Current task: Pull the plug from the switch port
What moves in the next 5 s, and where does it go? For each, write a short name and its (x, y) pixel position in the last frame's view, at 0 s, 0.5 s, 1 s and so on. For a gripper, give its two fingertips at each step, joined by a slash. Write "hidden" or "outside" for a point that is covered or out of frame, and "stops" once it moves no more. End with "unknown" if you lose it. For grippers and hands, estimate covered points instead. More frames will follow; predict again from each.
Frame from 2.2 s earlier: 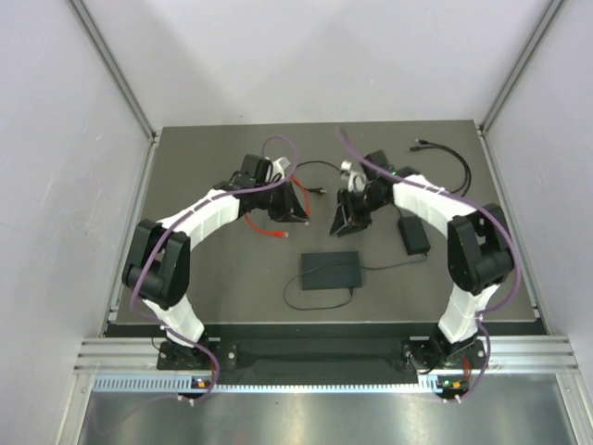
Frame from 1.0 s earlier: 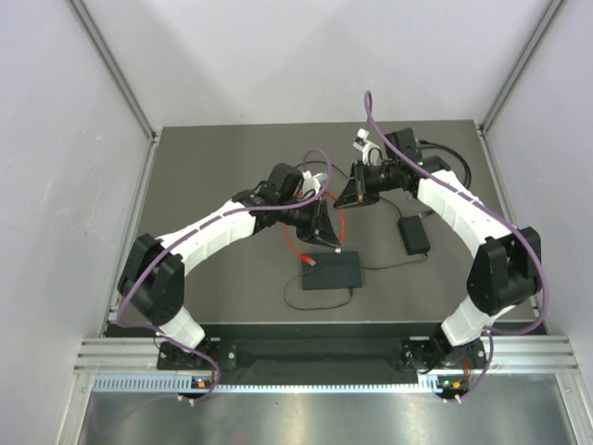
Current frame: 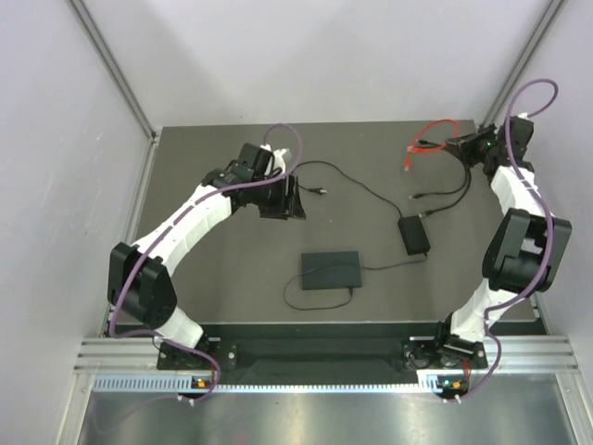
red ethernet cable: (433, 142) (432, 159) (430, 166) stops
robot's left gripper: (288, 217)/(304, 216) (278, 215)/(293, 214) (285, 219)/(298, 216) (308, 241)/(319, 238) (324, 237)/(334, 233) (332, 251)/(339, 248) (331, 258)/(337, 256) (328, 266)/(333, 264) stops
robot's right gripper: (446, 143)/(446, 143) (451, 168)/(452, 171) (433, 176)/(446, 187) (363, 263)/(372, 266) (358, 292)/(363, 294) (355, 293)/(358, 296) (350, 289)/(354, 292) (347, 289)/(347, 289) (347, 288)/(347, 288) (346, 289)/(348, 290) (341, 286)/(341, 286)

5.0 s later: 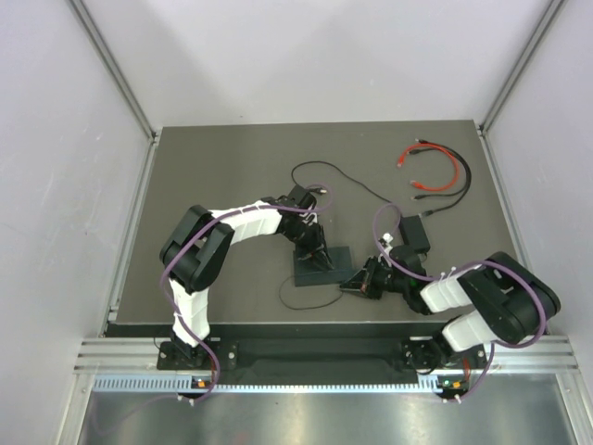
thin black power cord with plug: (342, 281) (342, 283) (347, 287) (367, 269) (399, 226) (393, 197) (378, 187) (363, 198) (356, 204) stops
robot's left gripper: (328, 270)/(333, 267) (330, 272)/(334, 269) (330, 272)/(335, 270) (328, 251)/(334, 249) (311, 243)/(318, 243) (296, 234)/(303, 234) (285, 246)/(292, 246) (270, 250)/(277, 249) (269, 250)/(276, 248) (274, 264)/(277, 262) (279, 277)/(280, 277)
robot's right gripper: (341, 286)/(341, 286) (336, 288)/(336, 288) (347, 298)/(347, 298) (370, 256)/(370, 256) (471, 181)/(471, 181) (429, 133)/(429, 133) (401, 84)/(401, 84) (314, 151)/(314, 151) (324, 142)/(336, 148) (346, 182)/(352, 182) (359, 263)/(361, 262)

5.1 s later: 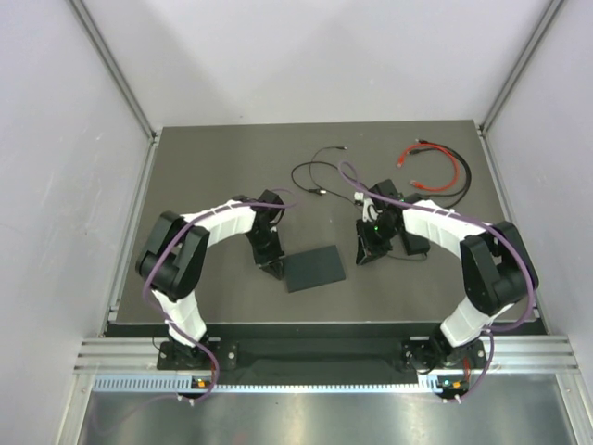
black network switch: (313, 268) (315, 265) (317, 258) (318, 255) stops
robot's left gripper: (280, 277)/(280, 277) (284, 270)/(284, 270) (299, 230)/(300, 230) (272, 240)/(273, 239) (295, 258)/(295, 258) (302, 242)/(303, 242) (284, 218)/(285, 218) (281, 265)/(286, 261) (295, 268)/(302, 259) stops
robot's right gripper: (358, 263)/(360, 263) (346, 273)/(346, 273) (330, 275)/(331, 275) (331, 233)/(333, 233) (342, 241)/(346, 240) (339, 263)/(343, 262) (331, 250)/(337, 248) (331, 227)/(344, 227) (330, 233)/(342, 233) (328, 231)/(337, 232) (330, 233)/(336, 234)

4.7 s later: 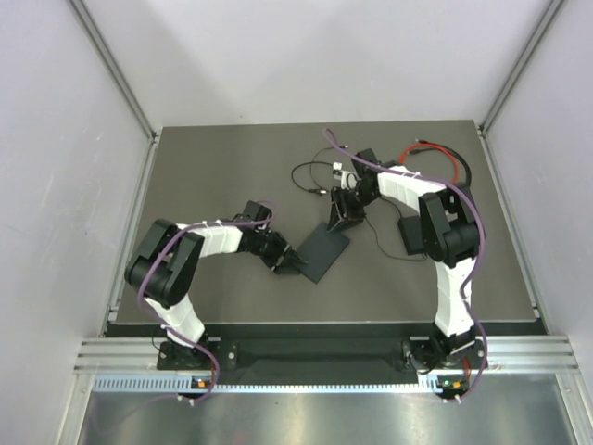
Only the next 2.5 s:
black network switch: (319, 252) (318, 250) (315, 241) (311, 231) stops
robot's left gripper: (300, 271)/(306, 263) (295, 265)/(302, 257) (286, 239)/(292, 232) (286, 228)/(291, 222) (282, 224)/(293, 214) (265, 230)/(283, 215)
robot's right gripper: (328, 231)/(336, 231) (332, 233)/(336, 234) (333, 230)/(336, 230) (334, 230)/(337, 230) (331, 222)/(341, 223) (333, 214)/(358, 215)

